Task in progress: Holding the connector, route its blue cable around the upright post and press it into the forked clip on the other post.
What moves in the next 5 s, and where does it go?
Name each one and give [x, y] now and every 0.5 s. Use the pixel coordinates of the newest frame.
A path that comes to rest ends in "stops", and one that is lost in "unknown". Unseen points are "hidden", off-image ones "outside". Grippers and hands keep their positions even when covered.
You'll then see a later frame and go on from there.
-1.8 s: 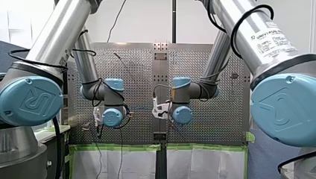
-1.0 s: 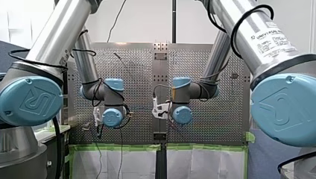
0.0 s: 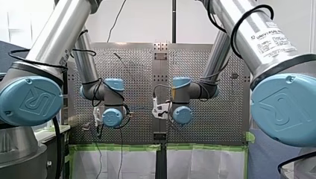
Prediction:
thin blue cable with connector: [121, 141] [121, 141] [121, 141] [121, 141] [121, 141] [121, 141] [121, 141] [119, 142] [117, 143] [115, 143] [119, 137]
robot's left gripper: [124, 109] [124, 109] [124, 109] [124, 109] [124, 109] [124, 109] [124, 109] [124, 109] [120, 110] [119, 110] [124, 102]
robot's right gripper: [169, 105] [169, 105] [169, 105] [169, 105] [169, 105] [169, 105] [167, 108] [165, 113] [165, 113] [165, 113] [157, 103]

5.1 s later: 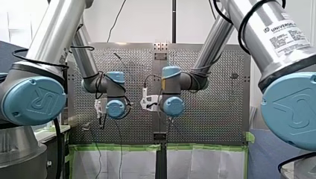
thin blue cable with connector: [120, 135] [113, 128] [106, 120] [108, 112] [109, 100] [102, 91] [105, 90] [107, 94] [106, 98] [107, 101] [109, 104]
robot's left gripper: [123, 101] [119, 99] [111, 89] [108, 73] [105, 53] [103, 38] [105, 42] [105, 48] [105, 55] [107, 62] [108, 63]
robot's right gripper: [158, 101] [159, 84] [155, 68] [152, 61] [150, 53] [152, 44] [153, 33] [151, 41] [152, 46] [154, 53] [156, 65]

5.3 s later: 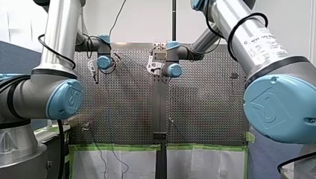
thin blue cable with connector: [111, 106] [111, 106] [119, 107] [125, 106] [128, 103] [131, 100] [135, 99] [138, 99] [136, 102] [134, 105] [132, 107]
robot's left gripper: [109, 63] [110, 63] [113, 69] stops
robot's right gripper: [156, 69] [156, 78] [162, 86] [171, 94] [186, 101] [204, 109] [211, 127] [211, 146] [209, 149] [208, 156] [208, 169]

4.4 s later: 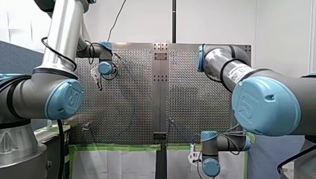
thin blue cable with connector: [134, 105] [132, 107] [130, 109] [129, 109] [128, 109] [127, 107] [126, 106] stops
robot's right gripper: [209, 154] [209, 165] [205, 173] [203, 165] [200, 152] [199, 136] [201, 124] [201, 114] stops

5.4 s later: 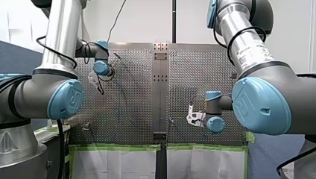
robot's left gripper: [109, 72] [106, 70] [96, 71] [91, 57] [93, 38] [100, 41] [106, 43] [108, 42] [107, 47] stops

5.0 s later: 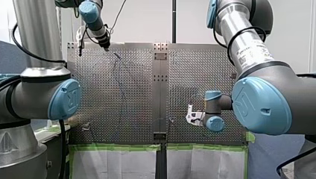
robot's left gripper: [107, 47] [101, 46] [100, 46] [100, 46] [105, 57] [114, 66] [124, 68] [121, 61] [126, 61] [124, 60] [125, 56]

